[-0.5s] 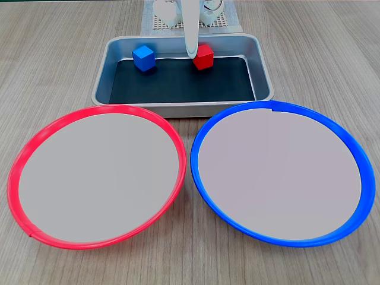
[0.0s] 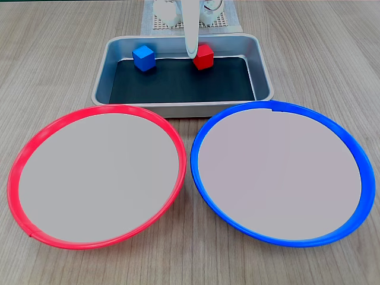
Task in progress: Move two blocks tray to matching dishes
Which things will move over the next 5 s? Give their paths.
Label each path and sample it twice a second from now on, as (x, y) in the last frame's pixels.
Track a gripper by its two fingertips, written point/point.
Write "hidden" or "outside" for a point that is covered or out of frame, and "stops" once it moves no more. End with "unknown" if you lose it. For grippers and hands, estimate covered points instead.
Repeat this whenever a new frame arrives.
red cube: (203, 57) (203, 57) (203, 57) (202, 58) (196, 60) (195, 55) (135, 135) (116, 197) stops
blue cube: (144, 58) (144, 58) (144, 58) (144, 58) (144, 58) (144, 58) (144, 58) (144, 58) (144, 58) (141, 63) (139, 67)
white robot gripper: (192, 58)/(192, 55) (189, 47)/(203, 41) (186, 36)/(215, 28) (183, 32)/(222, 22) (183, 58)/(209, 50) (182, 61)/(207, 58) (118, 141)/(152, 142) (96, 165)/(139, 164) (123, 49)/(150, 39) (124, 57)/(148, 47) (125, 66)/(146, 56)

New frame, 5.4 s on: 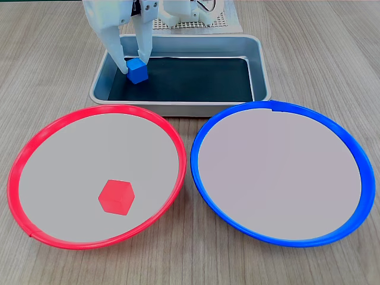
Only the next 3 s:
blue cube: (137, 71) (197, 114) (257, 157) (293, 183) stops
white robot gripper: (125, 72)/(145, 64) (171, 84)/(191, 77) (216, 95)/(237, 91) (216, 63)/(227, 57) (190, 50)/(190, 48) (184, 57)/(186, 55) (185, 58)/(187, 56)

